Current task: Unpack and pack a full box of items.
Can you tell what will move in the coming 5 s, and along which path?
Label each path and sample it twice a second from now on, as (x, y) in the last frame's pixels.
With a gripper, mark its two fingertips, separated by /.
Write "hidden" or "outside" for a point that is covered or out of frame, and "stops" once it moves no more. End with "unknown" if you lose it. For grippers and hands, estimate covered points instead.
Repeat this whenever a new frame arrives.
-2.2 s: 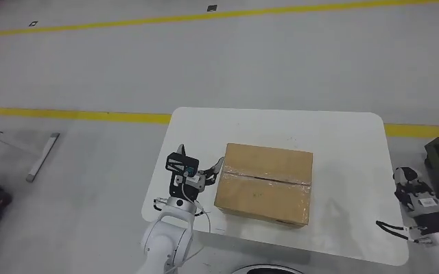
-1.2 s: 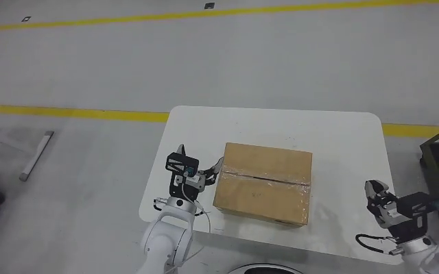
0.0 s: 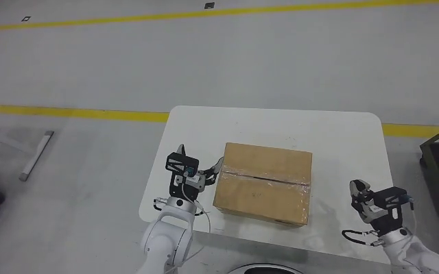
brown cardboard box: (263, 185) (263, 185) (262, 185) (255, 184) (248, 184) (242, 183) (239, 183) stops
clear packing tape strip: (266, 177) (266, 177) (265, 177) (258, 176) (252, 176) (245, 176) (241, 175) stops
left gripper: (182, 144)/(224, 157) (182, 144)/(224, 157) (182, 144)/(224, 157) (187, 144)/(227, 158) (210, 144)/(246, 164) (233, 144)/(265, 171) (250, 147)/(278, 177) (256, 152)/(282, 183) (259, 159)/(279, 189) (259, 168)/(271, 195) (257, 165)/(264, 194)
right gripper: (350, 182)/(355, 180) (329, 187)/(333, 186) (322, 187)/(326, 186) (306, 186)/(309, 184) (324, 183)/(327, 181) (341, 181)/(345, 179) (350, 180)/(354, 178) (344, 183)/(348, 181) (343, 184)/(347, 183) (345, 185)/(349, 184) (346, 187)/(350, 186)

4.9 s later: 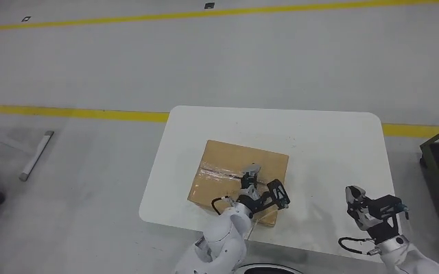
clear packing tape strip: (241, 175) (241, 175) (241, 175) (241, 175) (207, 151) (161, 144) (141, 144) hidden hidden hidden hidden
left gripper: (257, 165)/(264, 194) (259, 166)/(265, 195) (265, 177)/(266, 182) (261, 177)/(263, 180) (207, 148)/(210, 150) (161, 142)/(164, 144) (137, 140)/(146, 143) (127, 143)/(153, 151) (142, 146)/(175, 162) (181, 152)/(207, 175) (183, 155)/(206, 177)
right gripper: (346, 187)/(350, 186) (345, 189)/(349, 188) (344, 192)/(348, 191) (342, 191)/(346, 190) (330, 187)/(334, 185) (323, 185)/(327, 183) (322, 184)/(326, 183) (323, 184)/(327, 182) (323, 184)/(327, 182) (320, 184)/(324, 182) (318, 183)/(322, 181)

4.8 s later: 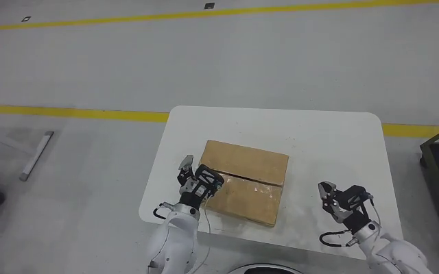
brown cardboard box: (239, 183) (239, 183) (239, 183) (239, 183) (247, 180) (255, 179) (257, 179) (265, 182) (273, 185) (283, 188) (281, 189)
left gripper: (190, 155)/(214, 180) (172, 153)/(194, 173) (171, 176)/(174, 179) (176, 182)/(179, 185) (195, 183)/(198, 186) (206, 183)/(209, 186) (205, 186)/(208, 189) (213, 187)/(216, 190) (222, 187)/(225, 190) (230, 190)/(233, 193) (204, 177)/(221, 203)
right gripper: (318, 184)/(322, 182) (318, 183)/(322, 181) (318, 184)/(322, 182) (321, 184)/(325, 182) (324, 183)/(329, 181) (320, 183)/(324, 181) (303, 186)/(306, 185) (311, 193)/(314, 192) (319, 200)/(322, 199) (329, 204)/(332, 203) (336, 200)/(340, 198)

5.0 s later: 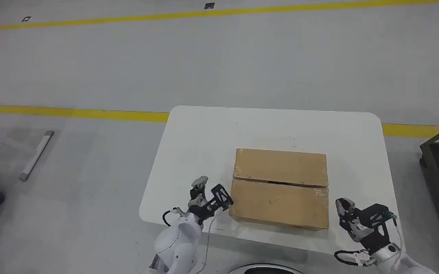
brown cardboard box: (281, 189) (281, 189) (281, 189) (281, 189) (281, 189) (281, 188) (281, 183) (282, 180) (281, 180) stops
left gripper: (204, 177)/(221, 203) (217, 157)/(233, 187) (235, 153)/(246, 183) (244, 154)/(252, 183) (264, 153)/(267, 182) (270, 155)/(270, 180) (270, 159)/(271, 174) (270, 160)/(271, 169) (269, 153)/(269, 169) (268, 145)/(268, 169) (267, 145)/(267, 160)
right gripper: (336, 200)/(340, 198) (348, 193)/(352, 192) (350, 192)/(355, 190) (344, 195)/(348, 193) (345, 195)/(349, 193) (347, 195)/(351, 193) (345, 194)/(349, 192) (344, 193)/(348, 191) (342, 192)/(346, 190) (340, 191)/(344, 189) (337, 191)/(341, 189)

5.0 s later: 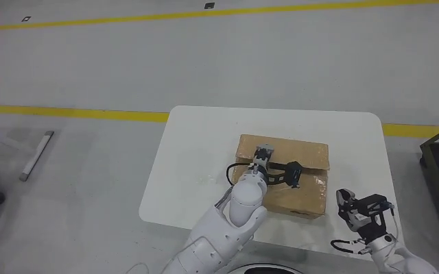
brown cardboard box: (281, 177) (281, 180) (282, 196) (283, 202) (285, 197) (285, 192) stops
left gripper: (267, 145)/(267, 160) (266, 153)/(266, 158) (266, 166)/(267, 171) (269, 157)/(267, 175) (274, 133)/(271, 161) (273, 119)/(271, 150) (267, 119)/(265, 150) (265, 119)/(264, 150) (261, 128)/(260, 159) (254, 145)/(256, 175) (255, 148)/(258, 179)
right gripper: (337, 191)/(341, 189) (342, 186)/(347, 184) (357, 183)/(361, 181) (356, 184)/(360, 182) (359, 186)/(363, 184) (356, 185)/(360, 184) (339, 173)/(343, 172) (326, 160)/(330, 158) (320, 155)/(324, 153) (328, 171)/(333, 166) (329, 185)/(336, 174)

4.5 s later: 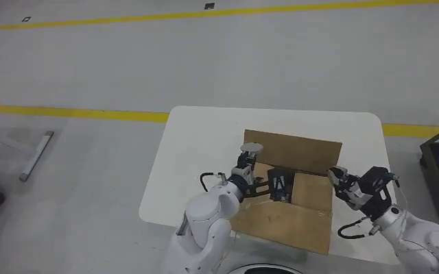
brown cardboard box: (285, 192) (285, 192) (285, 192) (285, 192) (285, 192) (285, 193) (285, 194) (285, 195) (284, 191) (280, 176) (278, 170)
left gripper: (254, 145)/(256, 175) (255, 148)/(258, 179) (256, 152)/(259, 183) (251, 151)/(258, 182) (226, 143)/(254, 174) (226, 143)/(254, 174) (226, 143)/(254, 174) (226, 143)/(254, 174) (226, 143)/(254, 174) (226, 143)/(254, 174) (234, 149)/(258, 181)
right gripper: (328, 171)/(333, 166) (329, 185)/(336, 174) (330, 198)/(339, 182) (333, 208)/(342, 187) (331, 209)/(338, 187) (324, 228)/(330, 204) (320, 241)/(323, 213) (316, 246)/(317, 216) (310, 230)/(313, 214) (314, 202)/(317, 194) (317, 195)/(319, 191)

